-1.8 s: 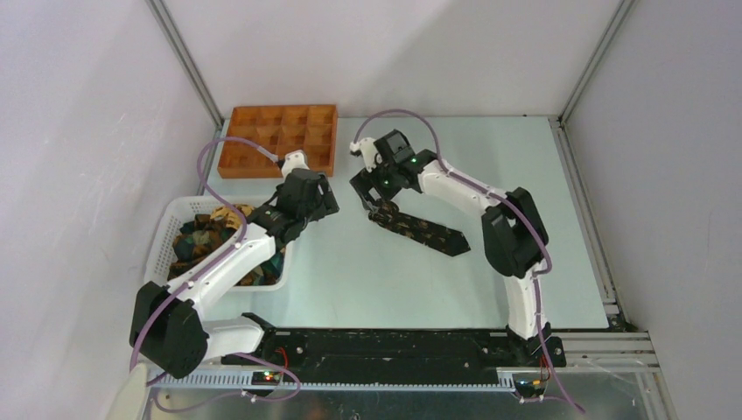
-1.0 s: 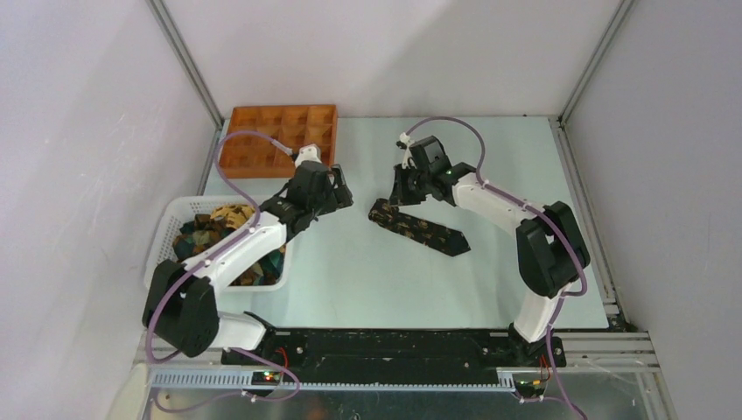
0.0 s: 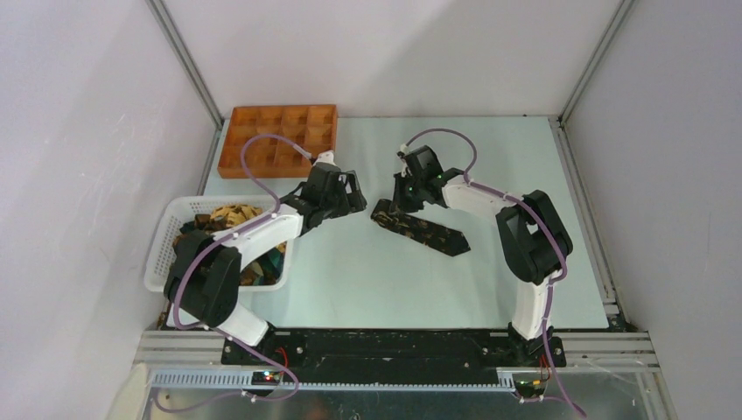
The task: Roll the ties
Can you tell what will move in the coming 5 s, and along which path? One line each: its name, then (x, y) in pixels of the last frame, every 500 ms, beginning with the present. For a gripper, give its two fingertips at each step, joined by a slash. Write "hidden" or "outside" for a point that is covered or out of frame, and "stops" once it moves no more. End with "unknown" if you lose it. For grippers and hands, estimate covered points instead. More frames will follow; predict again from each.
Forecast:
robot's left gripper: (339, 208)/(364, 202) (357, 206)/(383, 200) (369, 210)/(392, 207) (371, 209)/(393, 205) (371, 208)/(393, 204) (373, 209)/(395, 206) (379, 213)/(396, 211) stops
robot's right gripper: (391, 211)/(391, 211) (399, 221)/(399, 221) (407, 226)/(407, 226) (406, 220)/(406, 220) (396, 208)/(396, 208) (399, 212)/(399, 212) (400, 212)/(400, 212) (401, 212)/(401, 212) (404, 203)/(406, 204) (432, 212)/(435, 213) (439, 217)/(443, 218)

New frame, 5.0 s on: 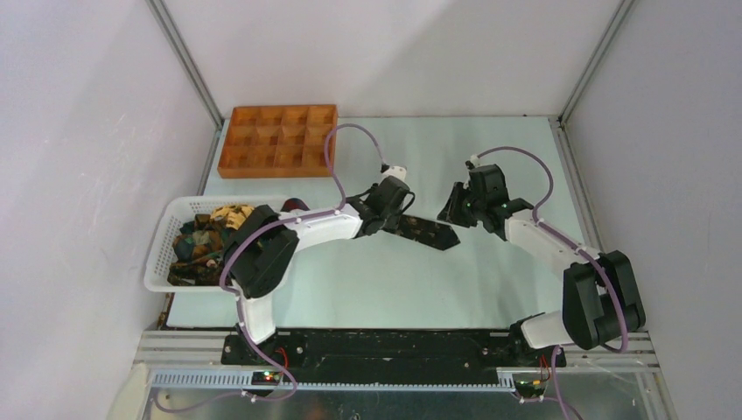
robot's left gripper: (382, 213)/(393, 216) (384, 210)/(394, 215) (388, 210)/(398, 216) (391, 213)/(401, 220) (394, 216)/(406, 224) (395, 216)/(406, 224) (395, 216)/(406, 224) (393, 216)/(404, 223) (389, 214)/(399, 222) (387, 214)/(399, 224) (388, 214)/(403, 227)
robot's right gripper: (439, 217)/(443, 218) (442, 216)/(446, 217) (447, 215)/(451, 216) (453, 216)/(457, 218) (454, 217)/(458, 218) (450, 220)/(453, 222) (443, 232)/(443, 232) stops

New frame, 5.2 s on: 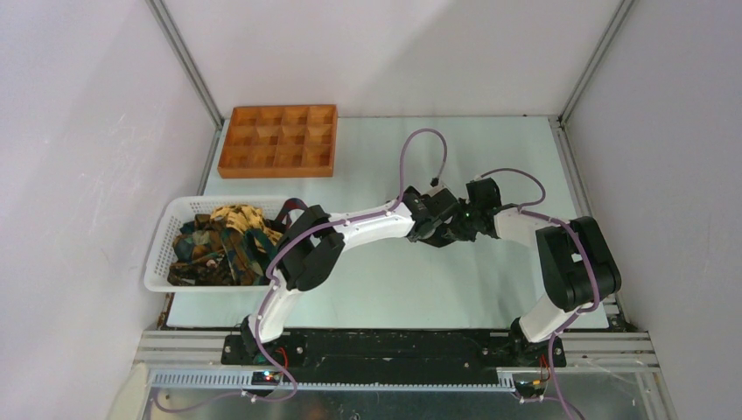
robot's left gripper: (390, 213)/(405, 226) (390, 214)/(406, 229) (392, 215)/(408, 229) (397, 214)/(413, 229) (404, 218)/(421, 233) (412, 222)/(430, 236) (413, 221)/(432, 233) (411, 212)/(431, 225) (377, 190)/(403, 197) (370, 199)/(395, 200) (376, 205)/(399, 206)
robot's right gripper: (444, 234)/(444, 234) (444, 234)/(444, 234) (444, 234)/(444, 234) (444, 234)/(444, 234) (444, 234)/(444, 234) (444, 234)/(444, 234) (444, 234)/(444, 234) (446, 234)/(446, 234) (447, 223)/(448, 223) (416, 210)/(417, 210) (410, 217)/(410, 217)

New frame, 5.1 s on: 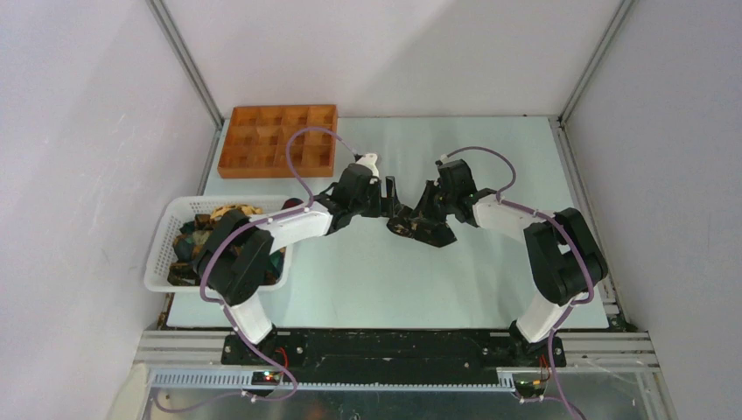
robot's left gripper: (376, 205)/(400, 206) (381, 212)/(404, 213) (389, 218)/(409, 218) (397, 219)/(408, 219) (398, 216)/(409, 217) (396, 215)/(409, 218) (401, 210)/(413, 216) (403, 209)/(414, 217) (406, 210)/(416, 220) (407, 213)/(421, 228) (412, 213)/(428, 229)
robot's right gripper: (410, 217)/(410, 217) (413, 220)/(413, 220) (414, 220)/(414, 220) (417, 220)/(419, 220) (440, 204)/(442, 205) (447, 217)/(449, 218) (450, 218)/(453, 219) (457, 218)/(459, 219) (471, 214)/(474, 216) (475, 216)/(479, 218) (479, 219)/(483, 222)

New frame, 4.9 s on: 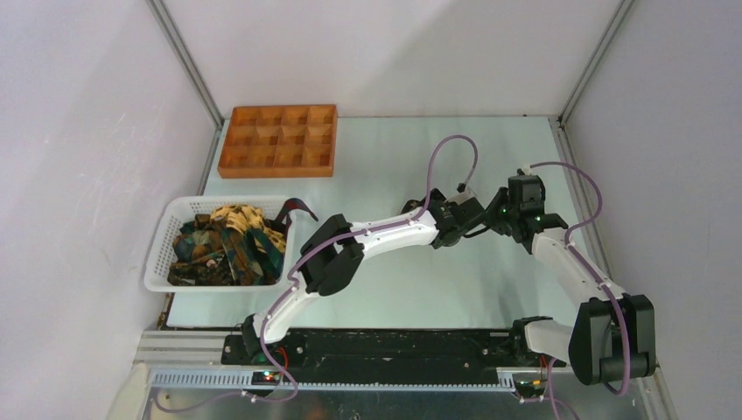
dark floral tie: (425, 218) (423, 218) (410, 218) (402, 217) stops
robot's left gripper: (411, 212)/(427, 228) (414, 210)/(431, 227) (411, 201)/(431, 217) (349, 180)/(375, 183) (336, 190)/(360, 186) (343, 192)/(366, 187) (357, 198)/(379, 194) (371, 202)/(393, 199) (370, 208)/(391, 205) (366, 205)/(387, 202) (364, 202)/(385, 197)
robot's right gripper: (479, 218)/(483, 220) (476, 220)/(483, 225) (468, 219)/(474, 223) (434, 221)/(439, 223) (387, 198)/(387, 198) (386, 206)/(386, 206) (399, 213)/(399, 213) (406, 220)/(406, 220) (407, 218)/(407, 218) (405, 211)/(411, 212) (403, 210)/(406, 211)

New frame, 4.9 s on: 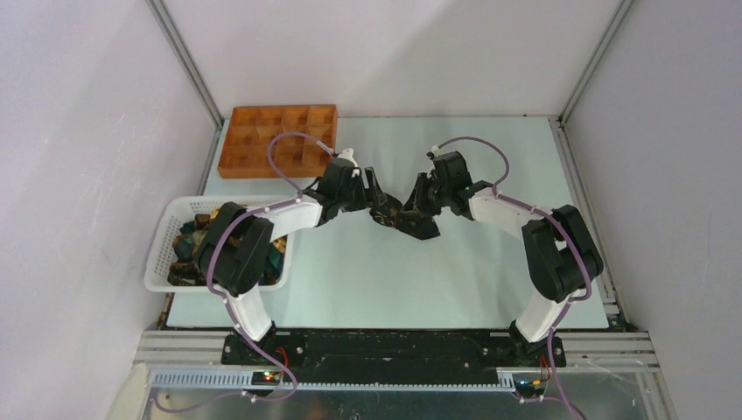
robot's left gripper: (364, 203)/(385, 198) (364, 201)/(385, 196) (364, 201)/(385, 196) (367, 203)/(387, 199) (367, 203)/(388, 199) (371, 206)/(391, 202) (378, 211)/(396, 208) (389, 211)/(398, 210) (392, 205)/(403, 208) (390, 206)/(400, 213) (395, 205)/(408, 215)
robot's right gripper: (403, 210)/(406, 211) (404, 213)/(407, 214) (403, 213)/(407, 214) (393, 211)/(401, 214) (396, 217)/(400, 218) (399, 217)/(400, 217) (401, 218)/(403, 219) (408, 212)/(416, 216) (440, 219)/(448, 223) (451, 215)/(459, 220) (453, 216)/(461, 221)

